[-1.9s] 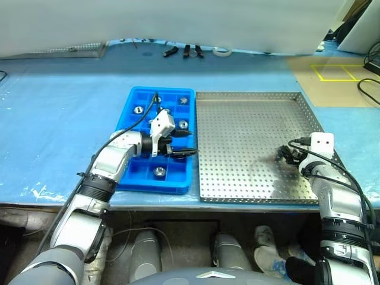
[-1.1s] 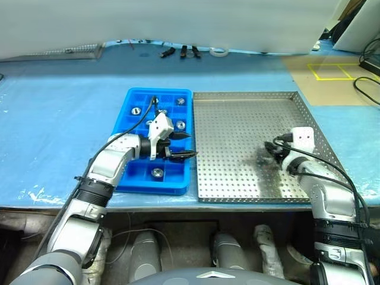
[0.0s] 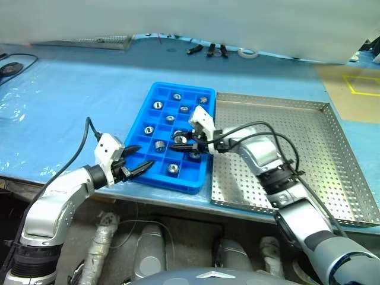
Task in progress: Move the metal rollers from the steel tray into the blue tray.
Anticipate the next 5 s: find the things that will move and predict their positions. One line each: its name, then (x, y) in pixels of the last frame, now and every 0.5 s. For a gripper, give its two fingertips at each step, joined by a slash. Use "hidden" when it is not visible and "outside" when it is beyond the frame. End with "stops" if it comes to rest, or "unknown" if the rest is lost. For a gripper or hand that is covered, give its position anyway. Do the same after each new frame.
metal roller: (180, 140) (188, 135) (194, 132) (197, 141) (197, 154) (195, 154) (193, 155) (193, 158) (194, 154) (197, 149) (213, 145)
left gripper: (154, 162)/(142, 147) (151, 156)/(139, 142) (149, 151)/(137, 137) (148, 153)/(136, 139) (138, 156)/(127, 141) (136, 157)/(125, 142) (134, 157)/(123, 143) (136, 157)/(124, 143) (159, 148)/(147, 136) (190, 142)/(181, 135) (198, 140)/(191, 135)
right gripper: (169, 147)/(172, 137) (175, 141)/(180, 130) (182, 138)/(188, 128) (186, 147)/(189, 137) (186, 160)/(188, 150) (184, 161)/(186, 151) (182, 162)/(184, 151) (182, 165)/(184, 154) (182, 161)/(185, 150) (184, 156)/(187, 144) (199, 151)/(203, 140)

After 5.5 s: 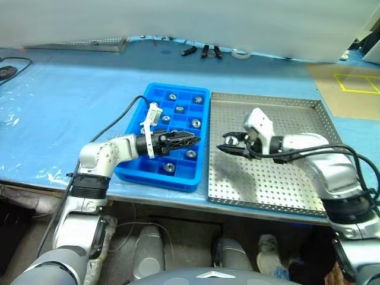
metal roller: (232, 141) (237, 154) (239, 162) (239, 160) (236, 159) (232, 158) (230, 159) (225, 149) (202, 137) (162, 145) (132, 152)
left gripper: (201, 139)/(195, 135) (208, 140)/(201, 132) (220, 143)/(212, 130) (228, 151)/(222, 136) (238, 162)/(234, 144) (244, 167)/(239, 150) (240, 168)/(234, 154) (233, 158)/(229, 145) (214, 143)/(207, 132) (174, 148)/(165, 139) (144, 152)/(133, 145)
right gripper: (216, 146)/(222, 136) (222, 156)/(231, 149) (225, 160)/(236, 157) (243, 147)/(261, 147) (258, 135)/(281, 137) (266, 132)/(292, 136) (264, 139)/(290, 141) (258, 136)/(284, 136) (237, 131)/(259, 127) (201, 134)/(217, 122) (174, 137)/(184, 118)

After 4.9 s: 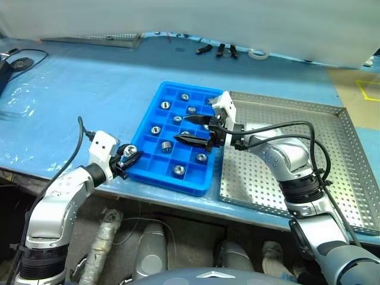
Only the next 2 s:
metal roller: (131, 151) (138, 156) (138, 157) (139, 162) (137, 163)
left gripper: (143, 151)/(131, 144) (150, 156)/(138, 148) (152, 150)/(138, 141) (170, 136)/(156, 124) (191, 122)/(179, 109)
right gripper: (173, 137)/(183, 118) (175, 140)/(185, 121) (176, 139)/(186, 121) (188, 132)/(202, 115) (207, 122)/(224, 109)

